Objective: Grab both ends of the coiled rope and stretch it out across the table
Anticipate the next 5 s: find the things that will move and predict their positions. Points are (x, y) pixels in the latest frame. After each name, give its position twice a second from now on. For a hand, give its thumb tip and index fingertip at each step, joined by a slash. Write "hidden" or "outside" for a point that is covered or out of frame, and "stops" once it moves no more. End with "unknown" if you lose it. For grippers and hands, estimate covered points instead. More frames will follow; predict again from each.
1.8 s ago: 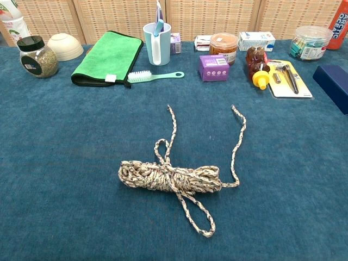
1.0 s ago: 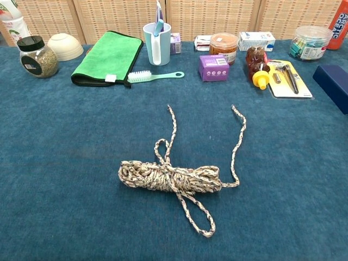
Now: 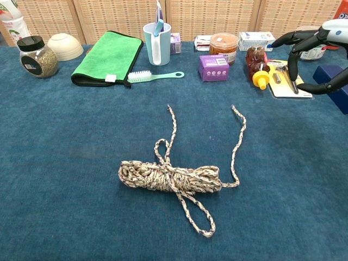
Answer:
left robot hand: outside outside outside outside outside outside outside outside outside (31, 94)/(51, 78) (70, 98)/(89, 85)
right robot hand: (298, 86)/(294, 80) (269, 107)/(262, 101) (244, 125)/(236, 121) (238, 135)/(230, 131) (238, 146)/(230, 141) (238, 149)/(233, 146) (236, 149)/(232, 146) (234, 148)/(231, 145) (245, 135)/(242, 132) (267, 126)/(264, 122) (283, 123)/(281, 119)

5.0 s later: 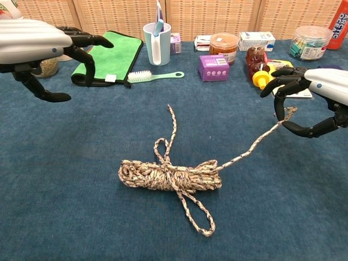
coiled speckled rope: (178, 172) (179, 171) (182, 168) (185, 164) (186, 162) (187, 161) (188, 161) (188, 160) (189, 160) (189, 158) (192, 136)
left robot hand: (70, 98)/(89, 85) (119, 115)/(134, 106) (148, 123)/(159, 118) (167, 129)/(177, 125) (169, 128)/(180, 125) (172, 127)/(181, 123) (171, 127)/(177, 124) (171, 127)/(175, 125) (170, 127)/(174, 125) (164, 117)/(167, 115) (140, 102)/(144, 99)
right robot hand: (283, 123)/(281, 119) (290, 126)/(288, 123) (297, 127)/(295, 123) (303, 126)/(301, 122) (306, 126)/(304, 122) (307, 127)/(305, 123) (307, 128)/(305, 124) (308, 128)/(306, 125) (308, 129)/(307, 126) (311, 122)/(309, 118) (321, 106)/(319, 102)

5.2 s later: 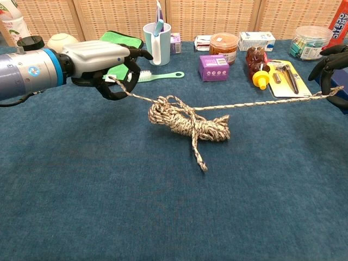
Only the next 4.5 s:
coiled speckled rope: (194, 121) (209, 120) (206, 118) (184, 116) (171, 103) (168, 105) (164, 106) (165, 109) (165, 113) (165, 113)
left robot hand: (126, 94)/(129, 91) (82, 72)/(85, 69) (44, 57)/(46, 54) (0, 46)/(1, 42) outside outside (15, 41)/(18, 36) (59, 63)/(69, 48) (56, 89)/(90, 31) (0, 68)/(21, 14)
right robot hand: (328, 97)/(326, 94) outside outside outside outside outside outside (323, 69)/(316, 55) (308, 88)/(281, 36) outside

